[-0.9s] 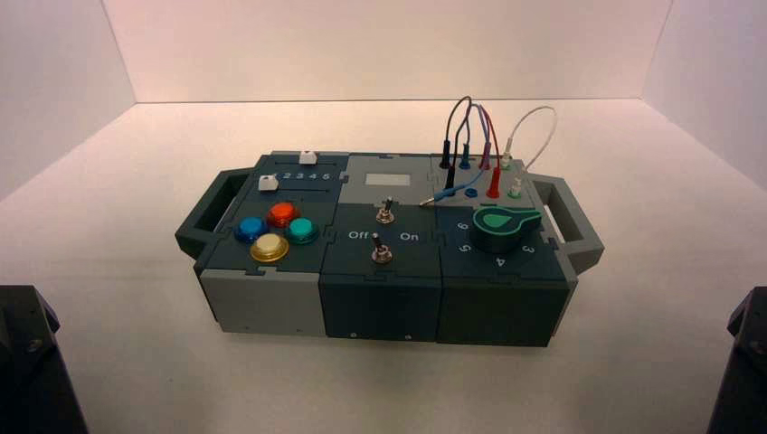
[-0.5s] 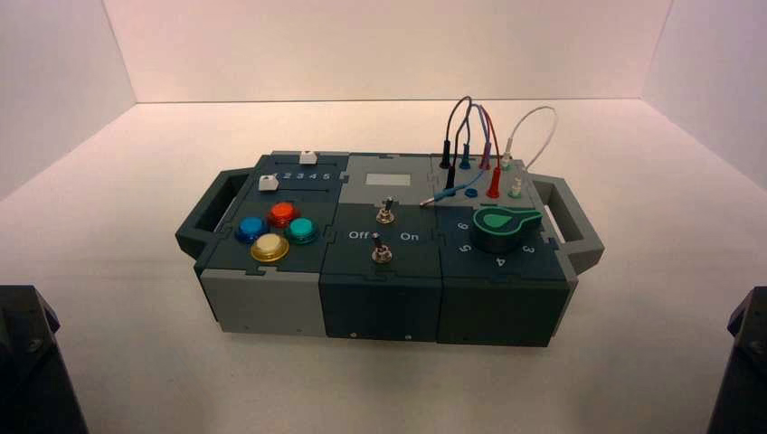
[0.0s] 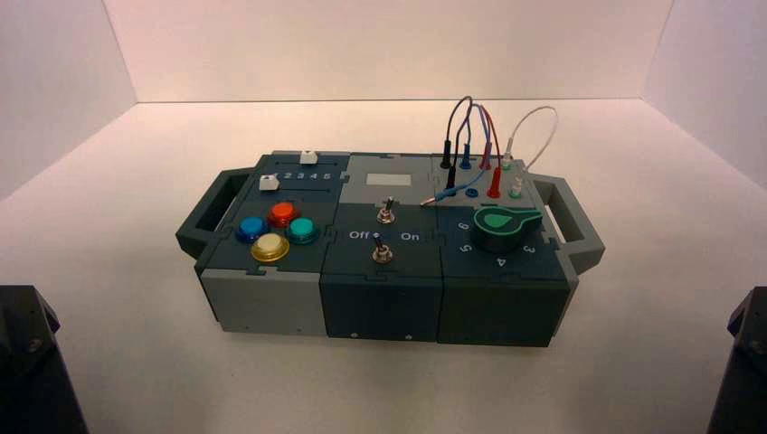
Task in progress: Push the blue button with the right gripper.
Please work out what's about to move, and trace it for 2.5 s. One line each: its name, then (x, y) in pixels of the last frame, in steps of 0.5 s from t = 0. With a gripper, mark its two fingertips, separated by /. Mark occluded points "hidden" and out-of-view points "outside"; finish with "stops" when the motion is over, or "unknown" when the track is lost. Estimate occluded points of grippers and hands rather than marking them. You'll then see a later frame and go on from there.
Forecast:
robot's left gripper: outside outside outside (104, 35)/(104, 35) (76, 28)/(76, 28) (76, 35)/(76, 35)
robot's right gripper: outside outside (352, 102)/(352, 102) (265, 177)/(266, 177) (248, 211)/(248, 211) (242, 229)/(242, 229)

